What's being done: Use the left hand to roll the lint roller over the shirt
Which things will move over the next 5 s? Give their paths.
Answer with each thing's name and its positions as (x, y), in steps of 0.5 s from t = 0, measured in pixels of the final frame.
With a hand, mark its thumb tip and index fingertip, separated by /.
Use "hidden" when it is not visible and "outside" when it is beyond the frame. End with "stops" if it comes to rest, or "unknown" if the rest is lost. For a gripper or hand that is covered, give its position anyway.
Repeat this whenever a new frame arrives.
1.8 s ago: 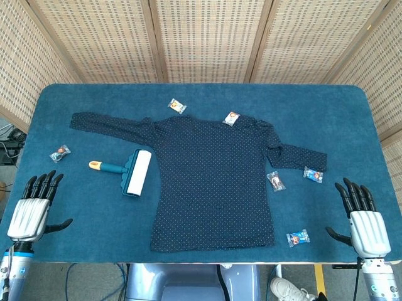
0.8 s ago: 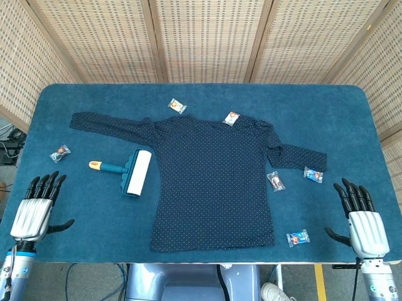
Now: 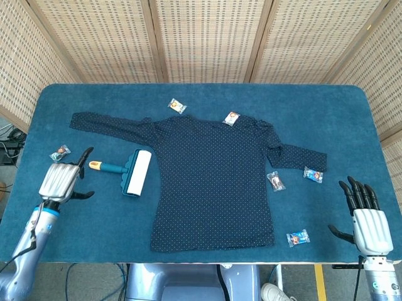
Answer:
teal and white lint roller: (126, 171) (126, 171) (126, 171) (126, 171) (126, 171) (127, 171) (128, 170) (129, 167) (135, 166) (149, 170) (161, 173)
left hand: (94, 192)/(93, 147) (105, 180)/(105, 151) (113, 173)/(115, 157) (114, 172)/(117, 157) (113, 173)/(116, 159) (115, 174)/(117, 163) (116, 173)/(118, 164) (115, 169)/(120, 160) (114, 160)/(124, 157) (123, 156)/(131, 153) (137, 162)/(142, 154)
right hand: (329, 225)/(339, 181) (333, 223)/(345, 179) (337, 220)/(351, 177) (339, 219)/(354, 176) (339, 219)/(353, 177) (338, 219)/(352, 176) (338, 219)/(353, 176) (338, 219)/(354, 176) (338, 219)/(355, 175) (340, 218)/(357, 175) (340, 218)/(358, 175)

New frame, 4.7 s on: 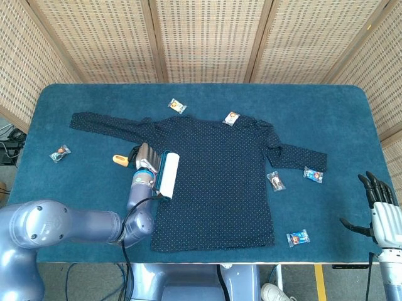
teal and white lint roller: (155, 172) (165, 175) (177, 178) (186, 180) (163, 176) (160, 175) (172, 177) (185, 180) (169, 177) (144, 168) (130, 164)
left hand: (129, 160)/(134, 152) (143, 164)/(147, 156) (157, 170)/(160, 160) (168, 173)/(171, 162) (148, 175)/(147, 161) (144, 175)/(142, 161) (155, 177)/(154, 163) (168, 179)/(168, 165) (150, 175)/(150, 161) (118, 167)/(120, 155) (102, 167)/(109, 149)
right hand: (340, 218)/(358, 175) (340, 218)/(358, 175) (340, 218)/(359, 174) (341, 218)/(360, 174) (339, 219)/(358, 175) (339, 218)/(357, 175) (340, 218)/(358, 174) (341, 218)/(359, 175) (339, 219)/(357, 175) (336, 221)/(352, 176) (332, 222)/(347, 178)

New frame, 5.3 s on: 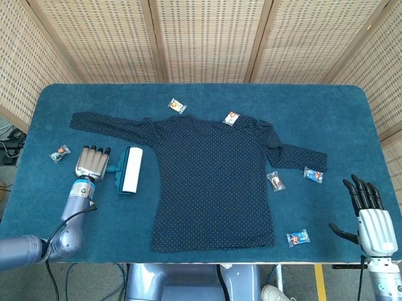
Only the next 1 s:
left hand: (102, 177)/(109, 148) (104, 172)/(109, 143) (102, 196)/(96, 151)

